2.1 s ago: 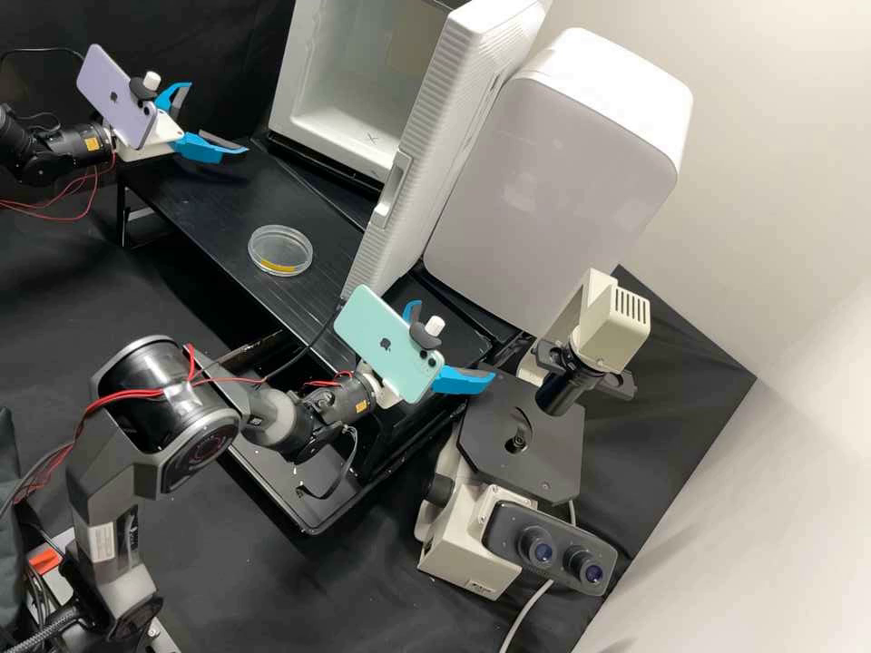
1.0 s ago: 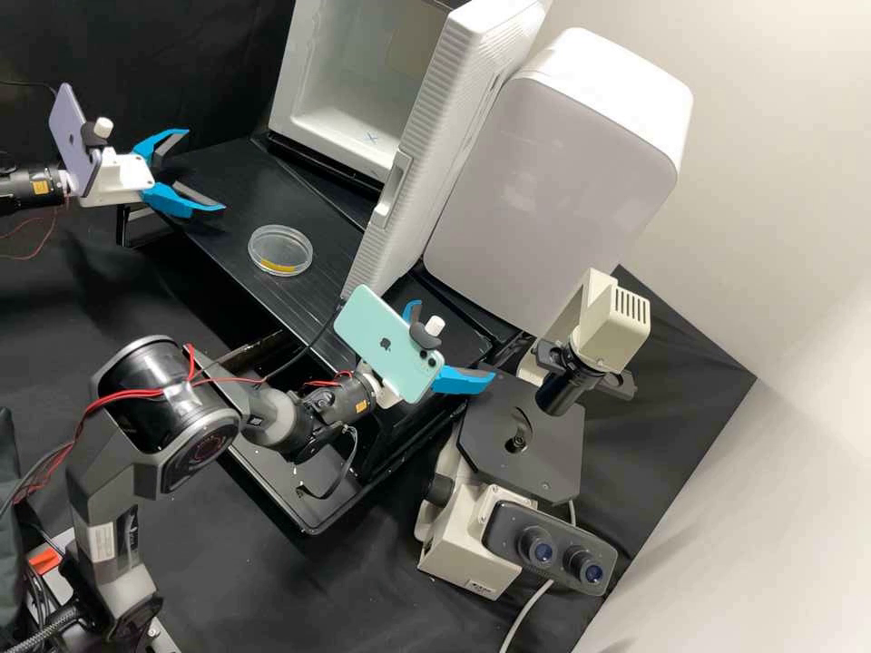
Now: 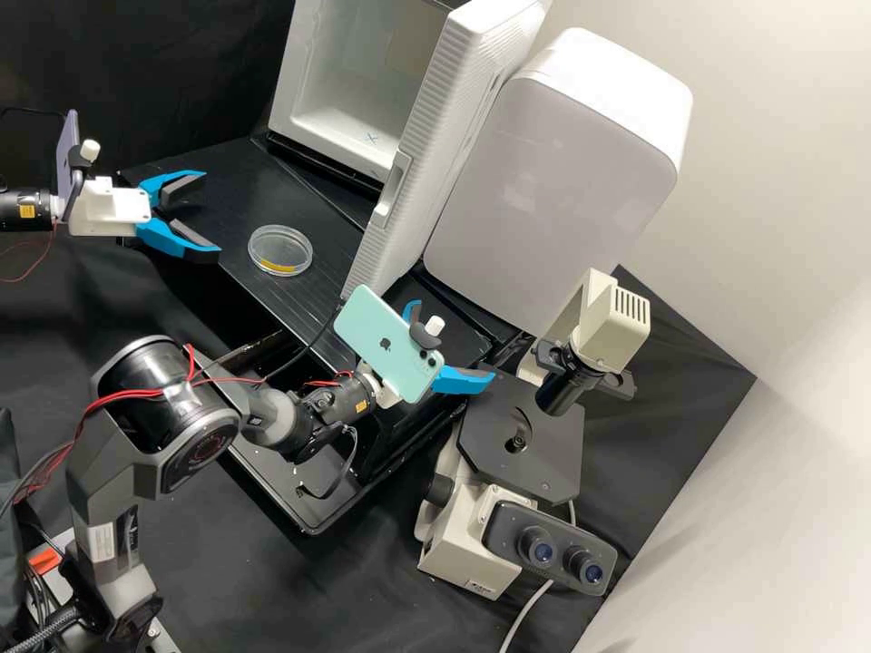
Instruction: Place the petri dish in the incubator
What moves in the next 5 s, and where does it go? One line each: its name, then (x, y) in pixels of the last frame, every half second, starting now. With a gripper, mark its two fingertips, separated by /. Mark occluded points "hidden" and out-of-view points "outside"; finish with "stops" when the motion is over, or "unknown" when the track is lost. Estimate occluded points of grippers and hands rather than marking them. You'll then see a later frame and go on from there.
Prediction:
robot's left gripper: (208, 248)/(192, 179) (224, 245)/(213, 178) (229, 272)/(219, 202) (234, 246)/(213, 183) (242, 265)/(224, 198) (243, 264)/(224, 196) (252, 258)/(232, 192) (265, 247)/(244, 187) (265, 280)/(259, 215) (257, 276)/(245, 213) (255, 274)/(243, 211)

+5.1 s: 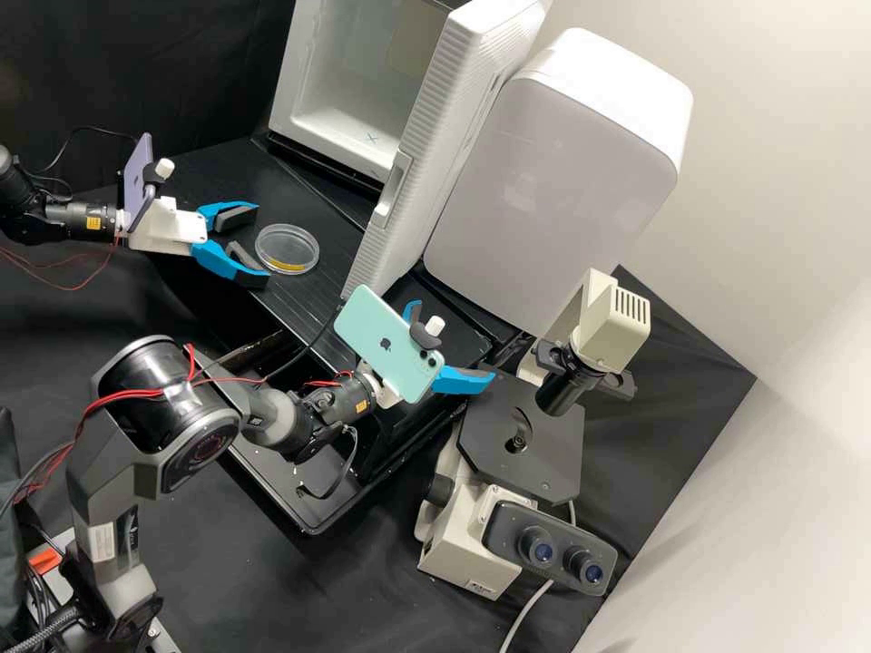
robot's left gripper: (258, 272)/(245, 210) (272, 264)/(253, 205) (283, 267)/(264, 207) (283, 270)/(264, 211) (285, 273)/(269, 215) (286, 272)/(269, 216) (292, 271)/(275, 215) (296, 256)/(289, 231) stops

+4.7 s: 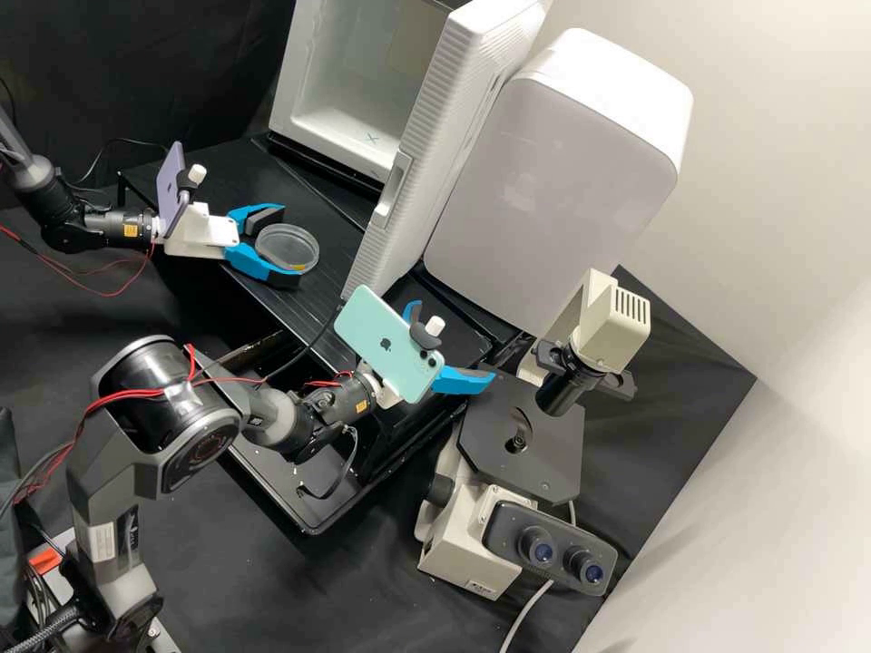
clear petri dish: (287, 249) (287, 249) (287, 249) (288, 246) (289, 243) (290, 239) (286, 235) (276, 195) (290, 183) (304, 171) (319, 156)
robot's left gripper: (294, 257)/(287, 231) (294, 257)/(286, 231) (294, 256)/(286, 231) (294, 255)/(286, 229) (293, 251)/(284, 226) (293, 251)/(284, 225) (289, 243)/(279, 217) (279, 203)/(266, 179) (283, 202)/(269, 177) (310, 185)/(292, 160) (330, 156)/(310, 132)

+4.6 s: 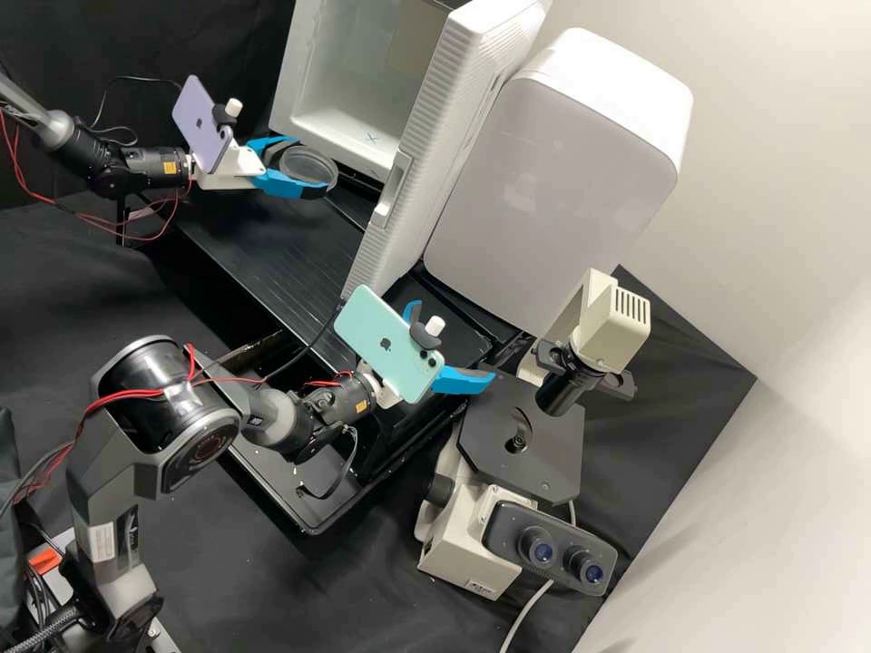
clear petri dish: (306, 169) (322, 153) (338, 137) (348, 127) (351, 133) (359, 137) (365, 137) stops
robot's left gripper: (315, 180)/(296, 155) (332, 150)/(312, 126) (344, 147)/(323, 125) (359, 136)/(336, 113) (364, 141)/(339, 120) (373, 144)/(346, 121) (378, 145)/(350, 123) (379, 144)/(351, 122) (394, 161)/(331, 109) stops

